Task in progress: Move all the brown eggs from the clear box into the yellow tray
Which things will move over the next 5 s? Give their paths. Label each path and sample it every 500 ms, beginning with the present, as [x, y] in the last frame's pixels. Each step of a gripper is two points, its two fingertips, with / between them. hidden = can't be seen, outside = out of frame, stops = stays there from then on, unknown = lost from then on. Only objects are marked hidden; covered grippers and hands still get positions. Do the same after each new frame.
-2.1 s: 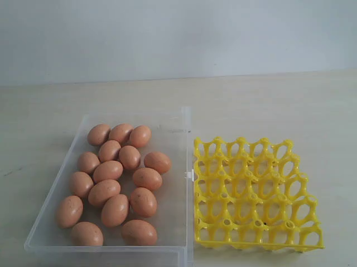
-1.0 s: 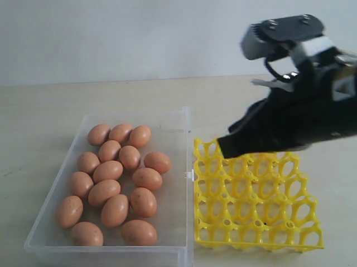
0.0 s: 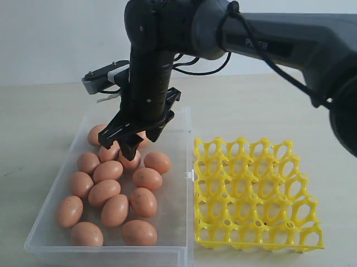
brown egg: [157, 162] [157, 162] [157, 164] [156, 137] [199, 77] [218, 105] [208, 124] [204, 135] [208, 142] [209, 145] [209, 145]
brown egg: [147, 179] [147, 179] [146, 185] [147, 177] [151, 169] [144, 176] [138, 178] [136, 179] [132, 179] stops
robot's right gripper: [126, 158]/[150, 140] [137, 158]/[157, 140] [140, 173]/[160, 156] [142, 145]/[159, 133] [177, 70]/[200, 61] [202, 104]/[226, 100] [195, 130]/[217, 126] [189, 133]/[210, 127] [187, 133]/[215, 122] [170, 87]/[170, 87] [114, 174]/[147, 164]

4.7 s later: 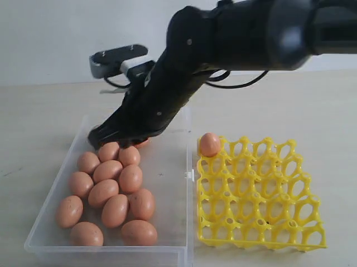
brown egg: [131, 179] [131, 180] [138, 179] hidden hidden hidden [243, 121] [239, 127] [233, 137] [233, 144] [233, 144]
robot's right gripper: [126, 136]/[130, 133] [116, 178]/[148, 167] [123, 183]/[147, 175] [121, 134]/[145, 125] [189, 115]/[212, 105] [228, 123]/[251, 117] [223, 120]/[245, 114] [222, 131]/[243, 125] [214, 137]/[242, 128] [185, 68]/[185, 68] [104, 159]/[128, 146]

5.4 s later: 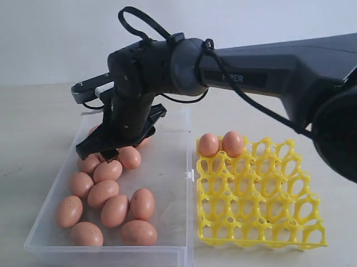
brown egg: [129, 157] [129, 159] hidden [183, 102] [230, 106] [260, 125] [258, 141] [257, 145] stops
brown egg: [142, 204] [143, 204] [144, 204] [144, 204] [144, 204] [144, 204] [144, 204] [144, 204] [144, 204] [147, 205] [152, 206]
robot's right gripper: [106, 158]/[132, 144] [118, 166]/[142, 152] [118, 165]/[138, 153] [127, 127]/[147, 109] [226, 117]/[250, 106] [249, 133]/[273, 128] [239, 144]/[267, 137] [212, 85]/[227, 80] [133, 175]/[150, 163] [123, 207]/[151, 191] [135, 218]/[160, 201]

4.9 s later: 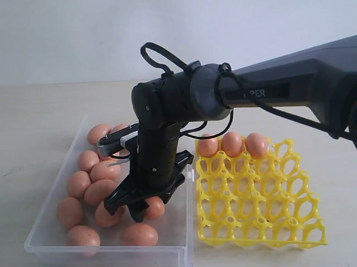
brown egg: [152, 206] hidden hidden [286, 97] [284, 120] [282, 129] [284, 126] [285, 125] hidden [279, 144] [279, 144]
brown egg: [139, 235] [137, 229] [135, 225] [134, 221] stops
robot's right gripper: [134, 218]/[160, 200] [130, 183]/[152, 167] [192, 102]/[217, 93] [269, 100]/[294, 103] [263, 130]/[287, 133] [263, 138]/[287, 141] [268, 136]/[292, 140] [266, 134]/[290, 137] [270, 91]/[297, 92] [200, 88]/[201, 88] [102, 183]/[116, 161]

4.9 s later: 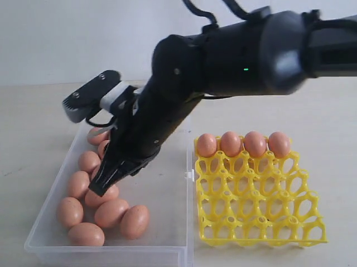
brown egg: [102, 195] [102, 195] hidden hidden [173, 127] [197, 141] hidden hidden hidden [206, 159] [206, 159]
brown egg: [112, 212] [112, 212] [120, 207] [116, 205] [98, 202] [96, 201] [95, 201] [94, 202] [94, 202] [94, 202] [97, 203]
brown egg: [134, 221] [134, 221] [137, 223] [141, 232] [142, 234] [143, 232] [143, 232] [142, 233] stops
robot's right gripper: [114, 172]/[122, 163] [91, 196]/[103, 166] [92, 218]/[104, 183] [87, 193]/[99, 167] [147, 135]/[171, 124] [183, 146]/[207, 139] [196, 150]/[220, 147] [190, 149]/[220, 146] [160, 132]/[178, 125] [117, 210]/[134, 193] [80, 209]/[105, 192]

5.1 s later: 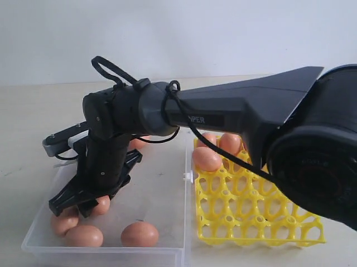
brown egg: [98, 204] [155, 172] [211, 140] [234, 134] [234, 147] [234, 159] stops
brown egg: hidden hidden [112, 175] [110, 174] [108, 174] [106, 174] [106, 173] [106, 173] [109, 162] [143, 117] [229, 117]
robot's right gripper: [83, 213]/[107, 197] [87, 136]/[112, 121] [207, 133]/[232, 125] [219, 148]/[243, 141] [219, 149]/[246, 142] [194, 123]/[221, 114] [104, 143]/[133, 133] [96, 167]/[124, 164] [96, 173]/[122, 168] [125, 128]/[150, 116] [226, 137]/[251, 124]

